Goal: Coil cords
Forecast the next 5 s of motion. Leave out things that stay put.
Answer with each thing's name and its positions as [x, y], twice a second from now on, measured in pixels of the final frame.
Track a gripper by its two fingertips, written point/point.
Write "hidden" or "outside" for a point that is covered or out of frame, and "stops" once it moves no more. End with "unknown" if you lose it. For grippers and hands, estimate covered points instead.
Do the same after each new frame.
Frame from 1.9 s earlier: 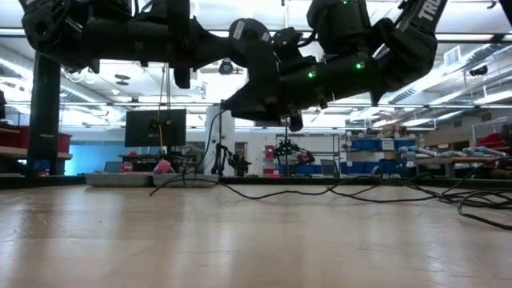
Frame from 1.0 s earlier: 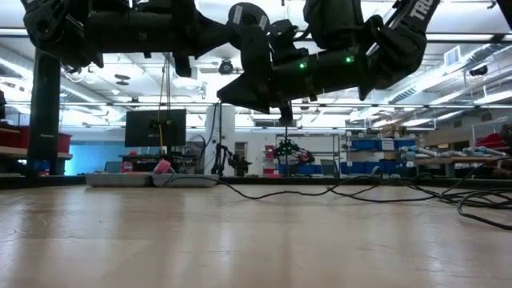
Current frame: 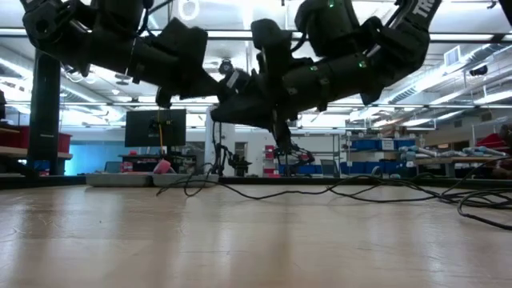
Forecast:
black spool with white labels: [237, 90] [231, 115] [229, 128] [232, 126] [233, 118] [227, 107] [227, 98] [228, 90] [228, 82] [230, 73] [233, 61]
robot's left gripper: [227, 91]/[227, 91] [216, 122]/[216, 122] [218, 128]/[218, 128] [220, 126]/[220, 126] [223, 118]/[223, 118] [220, 99]/[220, 99] [219, 92]/[219, 92] [220, 81]/[220, 81] [219, 79]/[219, 79] [222, 64]/[222, 64] [226, 50]/[226, 50]
robot's right gripper: [214, 118]/[214, 118] [216, 113]/[216, 113] [219, 87]/[219, 87] [229, 91]/[229, 91] [268, 124]/[268, 124] [241, 146]/[241, 146] [245, 148]/[247, 149] [260, 159]/[263, 160] [278, 148]/[281, 150] [255, 127]/[266, 136] [237, 108]/[247, 117]

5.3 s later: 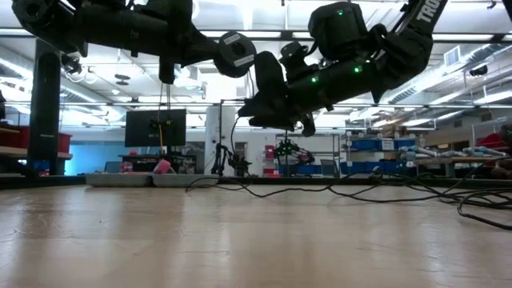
black spool with white labels: [235, 54] [236, 45] [236, 44] [236, 47] [236, 61] [233, 93] [229, 116] [229, 120] [233, 115] [233, 111] [236, 94]
robot's left gripper: [226, 50]/[226, 50] [226, 39]/[226, 39] [226, 40]/[226, 40] [226, 39]/[226, 39] [227, 54]/[227, 54] [225, 91]/[225, 91] [222, 109]/[222, 109] [223, 115]/[223, 115] [227, 107]/[227, 107] [228, 104]/[228, 104] [233, 85]/[233, 85]
robot's right gripper: [239, 114]/[249, 122] [239, 113]/[245, 120] [236, 107]/[240, 112] [237, 107]/[237, 108] [232, 107]/[233, 107] [208, 95]/[208, 95] [208, 85]/[208, 85] [239, 86]/[239, 86] [262, 122]/[263, 123] [259, 148]/[260, 149] [259, 142]/[261, 143]

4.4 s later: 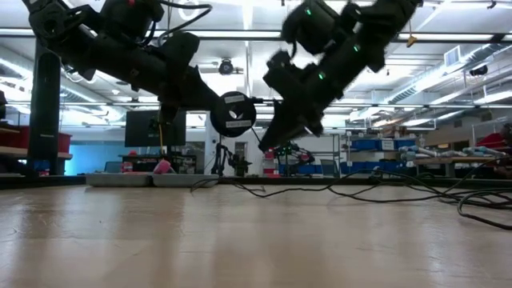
black spool with white labels: [233, 114] [235, 97] [238, 80] [239, 71] [237, 76] [232, 86] [228, 97] [221, 116] [215, 133] [207, 142] [207, 141]
robot's left gripper: [227, 105]/[227, 105] [232, 89]/[232, 89] [235, 76]/[235, 76] [230, 66]/[230, 66] [230, 67]/[230, 67] [228, 68]/[228, 68] [216, 100]/[216, 100] [210, 121]/[210, 121] [211, 123]/[211, 123] [199, 140]/[199, 140] [206, 131]/[206, 131]
robot's right gripper: [263, 150]/[263, 151] [259, 143]/[260, 144] [260, 142]/[264, 145] [259, 136]/[260, 136] [258, 135]/[262, 137] [260, 138]/[260, 138] [202, 136]/[202, 136] [188, 117]/[188, 117] [188, 103]/[188, 103] [210, 128]/[210, 128] [241, 144]/[242, 146]

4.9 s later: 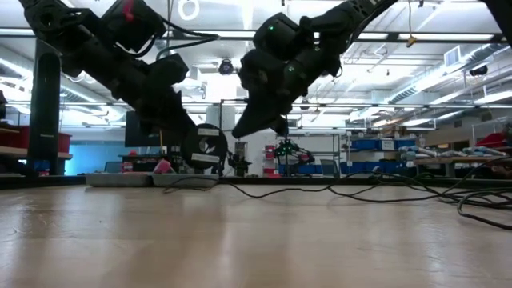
black spool with white labels: [205, 146] [212, 125] [219, 103] [224, 90] [225, 86] [227, 80] [226, 80] [222, 86] [220, 89] [217, 95] [214, 105]
robot's left gripper: [202, 137]/[202, 137] [211, 122]/[211, 122] [213, 96]/[213, 96] [217, 84]/[217, 84] [219, 80]/[219, 80] [220, 77]/[220, 77] [220, 69]/[220, 69] [214, 88]/[214, 88] [215, 85]/[215, 85] [212, 92]/[212, 92] [208, 95]/[208, 95]
robot's right gripper: [237, 137]/[238, 137] [233, 150]/[238, 154] [246, 142]/[252, 146] [246, 124]/[253, 128] [243, 116]/[249, 120] [244, 107]/[244, 108] [221, 116]/[221, 116] [203, 102]/[203, 102] [198, 93]/[198, 93] [199, 95]/[201, 96] [220, 130]/[225, 133]

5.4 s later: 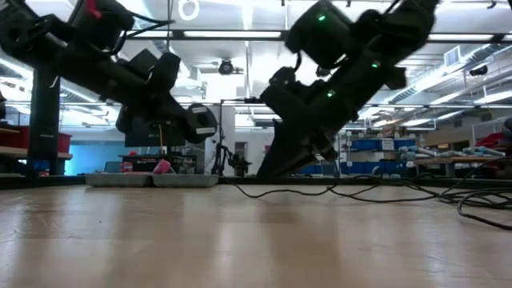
black spool with white labels: [198, 123] [200, 113] [202, 106] [203, 99] [206, 94] [206, 93] [203, 97] [202, 107] [201, 118] [200, 128] [207, 123]
long black cord: [358, 191] [358, 191] [358, 191] [358, 191] [358, 191] [358, 191] [357, 191] [357, 190] [358, 190] [358, 189] [368, 188]
robot's left gripper: [190, 116]/[190, 116] [191, 111]/[191, 111] [196, 100]/[196, 100] [197, 94]/[197, 94] [198, 89]/[198, 89] [199, 87]/[199, 87] [197, 92]/[197, 92] [196, 88]/[196, 88] [193, 114]/[193, 114] [196, 119]/[196, 119] [201, 116]/[201, 116]
robot's right gripper: [260, 173]/[265, 176] [218, 140]/[224, 144] [205, 146]/[215, 151] [190, 138]/[203, 146] [192, 149]/[203, 154] [183, 147]/[183, 147] [182, 160]/[182, 160] [177, 167]/[177, 167] [155, 135]/[155, 135] [159, 83]/[159, 83] [210, 67]/[210, 67]

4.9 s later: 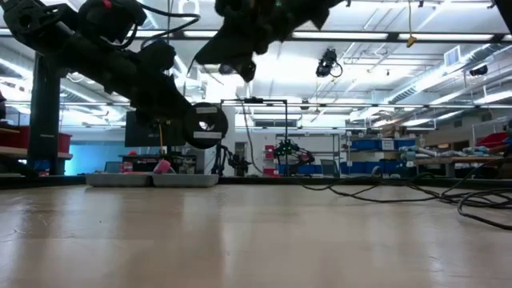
black spool with white labels: [206, 126] [210, 114] [215, 105] [217, 102] [217, 99] [218, 95] [216, 88] [236, 84] [244, 76] stops
robot's left gripper: [201, 117]/[201, 117] [205, 106]/[205, 106] [212, 95]/[212, 95] [210, 96]/[210, 96] [212, 89]/[212, 89] [211, 91]/[211, 91] [210, 81]/[210, 81] [228, 79]/[228, 79] [236, 69]/[236, 69] stops
robot's right gripper: [202, 60]/[202, 60] [237, 103]/[237, 103] [228, 124]/[228, 124] [248, 157]/[252, 159] [251, 155]/[251, 155] [260, 144]/[260, 144] [303, 145]/[304, 145] [275, 139]/[280, 141] [270, 145]/[282, 151] [257, 152]/[263, 156] [233, 157]/[233, 157]

